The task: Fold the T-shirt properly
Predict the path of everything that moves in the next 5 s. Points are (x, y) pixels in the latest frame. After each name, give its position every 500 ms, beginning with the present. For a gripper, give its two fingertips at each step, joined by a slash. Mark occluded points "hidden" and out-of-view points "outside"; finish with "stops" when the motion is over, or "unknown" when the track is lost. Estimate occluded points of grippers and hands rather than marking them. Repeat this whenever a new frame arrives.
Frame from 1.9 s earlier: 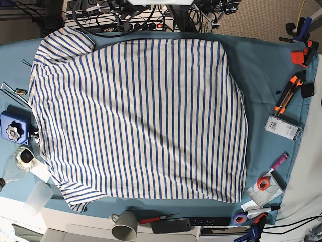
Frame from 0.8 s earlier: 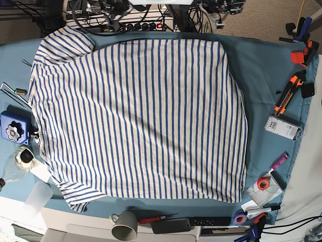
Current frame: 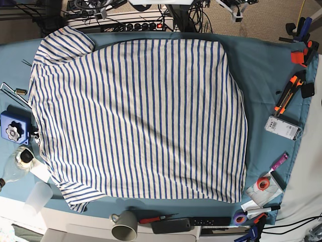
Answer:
robot's left gripper: (222, 6)/(222, 6) (236, 0)/(236, 0) (240, 7)/(240, 7) (241, 25)/(241, 25) (245, 45)/(245, 45) (249, 52)/(240, 49) (250, 55)/(240, 51) (250, 58)/(241, 55) (250, 62)/(241, 58) (247, 76)/(237, 73) (239, 65)/(225, 61)
robot's right gripper: outside outside outside (97, 17)/(97, 17) (93, 38)/(91, 39) (66, 55)/(51, 57) (26, 48)/(13, 45) (45, 40)/(34, 38) (44, 46)/(33, 44) (48, 42)/(38, 40) (48, 42)/(38, 40)

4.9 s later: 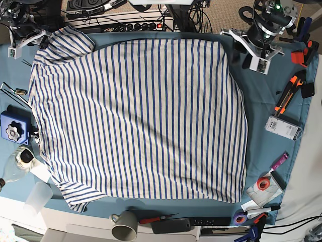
blue and white striped T-shirt: (138, 118) (138, 118) (138, 118) (138, 118) (138, 118) (138, 118) (138, 118) (139, 119) (139, 114) (139, 117) (139, 126)
robot's left gripper: (241, 68)/(230, 65) (227, 67)/(214, 63) (226, 66)/(213, 63) (221, 63)/(218, 62) (221, 63)/(218, 62) (213, 60)/(212, 60) (225, 67)/(224, 66) (232, 60)/(231, 60) (236, 56)/(236, 55) (238, 68)/(237, 67) (241, 78)/(240, 78)
robot's right gripper: (48, 42)/(38, 40) (48, 42)/(38, 40) (48, 42)/(38, 40) (50, 45)/(40, 42) (59, 47)/(50, 44) (57, 47)/(57, 47) (48, 51)/(48, 50) (30, 61)/(29, 61) (21, 55)/(21, 55) (26, 58)/(26, 58) (27, 72)/(26, 72)

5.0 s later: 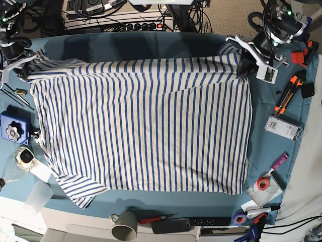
robot's left gripper: (241, 78)/(240, 78) (245, 94)/(244, 94) (241, 89)/(240, 89) (227, 78)/(219, 74) (210, 75)/(201, 72) (212, 74)/(204, 73) (220, 76)/(211, 74) (215, 78)/(208, 77) (221, 75)/(221, 75) (229, 80)/(228, 79) (236, 99)/(235, 99)
robot's right gripper: (27, 72)/(26, 72) (16, 85)/(16, 85) (27, 90)/(26, 89) (28, 89)/(27, 89) (29, 88)/(28, 87) (29, 88)/(28, 87) (29, 88)/(28, 87) (29, 88)/(28, 87) (28, 89)/(27, 89) (31, 95)/(30, 95) (25, 111)/(25, 111)

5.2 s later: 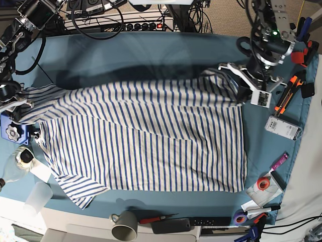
blue and white striped T-shirt: (138, 137) (138, 144) (137, 150) stops
robot's left gripper: (241, 104)/(240, 103) (248, 122)/(247, 122) (249, 141)/(248, 141) (241, 149)/(240, 149) (242, 151)/(241, 150) (242, 150)/(241, 150) (242, 156)/(241, 156) (250, 161)/(235, 159) (244, 148)/(230, 146) (256, 126)/(243, 125) (253, 122)/(240, 121)
robot's right gripper: (21, 115)/(20, 115) (32, 129)/(31, 129) (32, 140)/(32, 139) (42, 150)/(41, 150) (41, 150)/(40, 150) (41, 153)/(40, 153) (43, 152)/(42, 151) (43, 152)/(36, 149) (40, 157)/(33, 155) (28, 151)/(22, 147) (31, 136)/(26, 132)

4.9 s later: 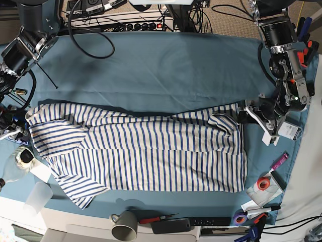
robot's left gripper: (253, 124)/(240, 123) (247, 115)/(235, 115) (244, 124)/(232, 124) (244, 130)/(232, 129) (249, 127)/(236, 126) (241, 126)/(227, 124) (237, 123)/(231, 122) (236, 123)/(230, 122) (235, 122)/(230, 122) stops
robot's right gripper: (31, 135)/(25, 132) (26, 128)/(22, 124) (26, 123)/(21, 119) (40, 131)/(35, 128) (65, 121)/(59, 119) (66, 121)/(61, 118) (53, 122)/(48, 119) (40, 111)/(35, 108) (42, 109)/(38, 105) (49, 108)/(46, 105) (45, 103)/(45, 103)

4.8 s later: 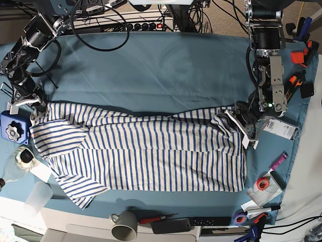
blue and white striped T-shirt: (137, 152) (137, 152) (137, 151) (140, 141) (143, 128) (147, 112) (149, 103) (152, 98) (153, 97) stops
robot's left gripper: (233, 121)/(231, 121) (234, 120)/(232, 120) (239, 122)/(236, 122) (252, 108)/(250, 108) (261, 102)/(259, 101) (266, 80)/(264, 80) (268, 74)/(266, 73) (273, 70)/(271, 69) (274, 71)/(272, 71) (295, 69)/(289, 68) (293, 97)/(286, 97)
robot's right gripper: (49, 105)/(48, 105) (39, 107)/(38, 106) (33, 112)/(33, 111) (28, 97)/(28, 97) (26, 88)/(25, 88) (30, 71)/(30, 71) (32, 66)/(31, 66) (38, 54)/(37, 54) (43, 53)/(42, 53) (42, 58)/(39, 57) (31, 77)/(27, 77)

